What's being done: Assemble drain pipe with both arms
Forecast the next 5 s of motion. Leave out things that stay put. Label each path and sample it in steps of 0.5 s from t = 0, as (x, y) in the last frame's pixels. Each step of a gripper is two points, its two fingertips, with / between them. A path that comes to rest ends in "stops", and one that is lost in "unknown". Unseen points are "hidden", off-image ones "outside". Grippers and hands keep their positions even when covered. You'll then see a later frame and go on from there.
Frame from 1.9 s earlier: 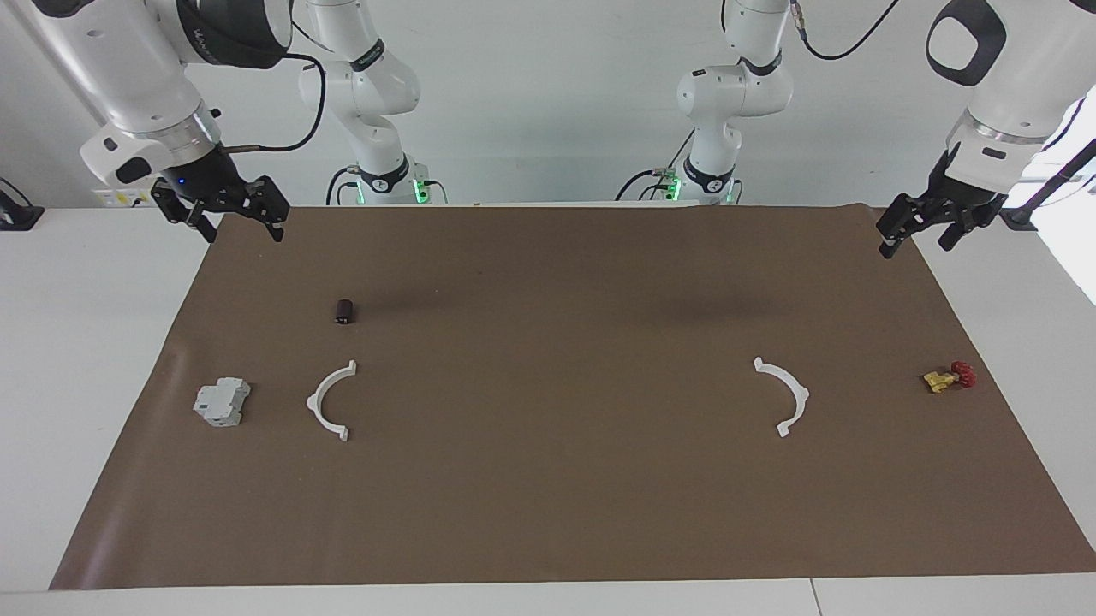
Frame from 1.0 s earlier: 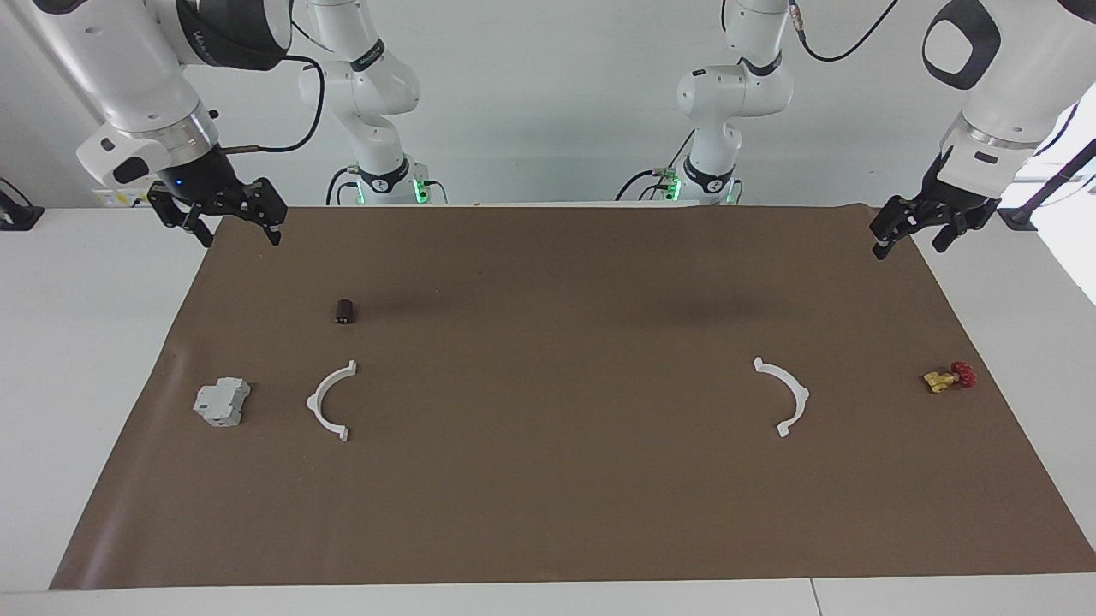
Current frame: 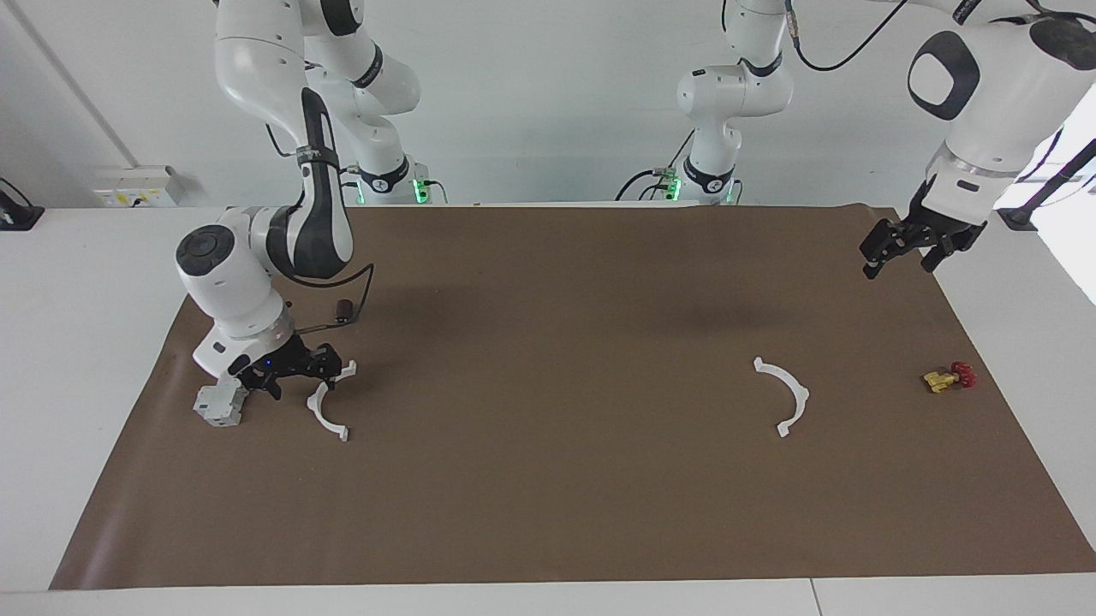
white half-ring pipe clamp: (331, 400) (331, 400) (331, 400) (354, 394) (421, 381) (544, 370) (554, 380) stops
white half-ring pipe clamp: (783, 395) (783, 395) (783, 395) (783, 395) (784, 395) (793, 388) (792, 371) (741, 368) (664, 385) (619, 394) (601, 390)
robot's left gripper: (873, 273)/(927, 267) (836, 338)/(887, 334) (801, 383)/(850, 380) (779, 394)/(825, 392) (796, 398)/(810, 397) (811, 393)/(822, 392) (826, 366)/(837, 366) (759, 366)/(770, 365) (681, 383)/(692, 381) (632, 393)/(642, 391) (613, 390)/(623, 389)
robot's right gripper: (278, 395)/(329, 387) (288, 405)/(319, 399) (294, 406)/(323, 400) (304, 406)/(315, 404) (400, 387)/(411, 385) (535, 373)/(545, 372) (531, 383)/(541, 382) (524, 387)/(550, 385) (442, 341)/(497, 342) (274, 230)/(339, 232) (268, 237)/(330, 238)

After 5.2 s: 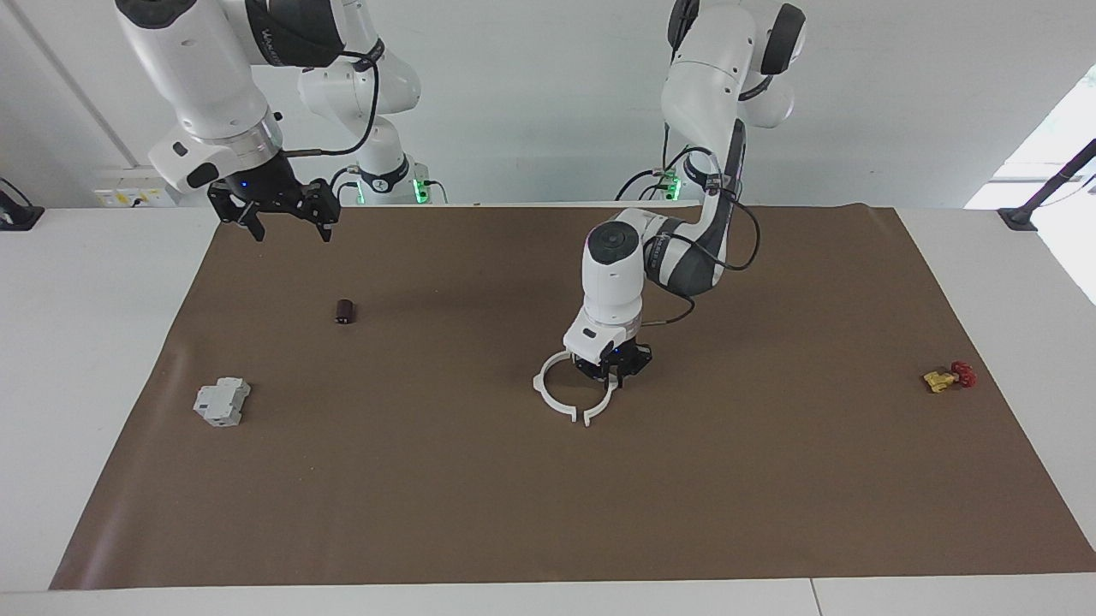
robot's left gripper: (608, 387)/(618, 386) (603, 387)/(614, 386) (600, 384)/(610, 383) (597, 380)/(607, 380) (597, 380)/(607, 380) (597, 381)/(607, 380) (597, 381)/(607, 380) (585, 381)/(620, 379) (630, 382)/(678, 374) (756, 356)/(807, 347) (837, 300)/(890, 293)
robot's right gripper: (262, 236)/(324, 237) (253, 237)/(315, 238) (247, 237)/(309, 238) stops

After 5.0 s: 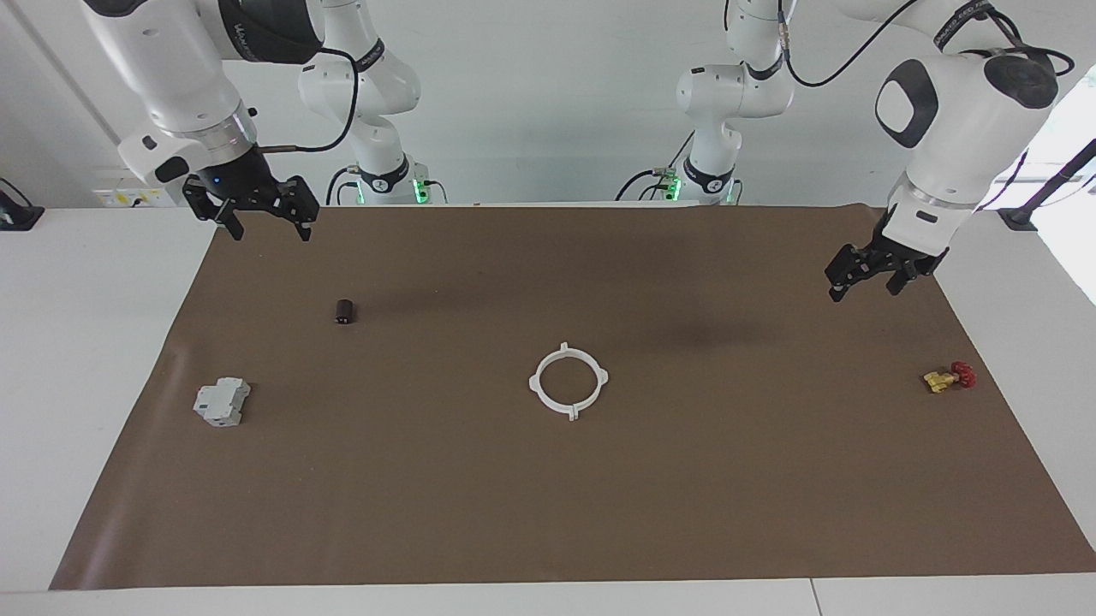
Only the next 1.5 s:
robot's left gripper: (837, 298)/(891, 292) (860, 265)/(914, 261) (855, 251)/(910, 249) (856, 247)/(910, 245)

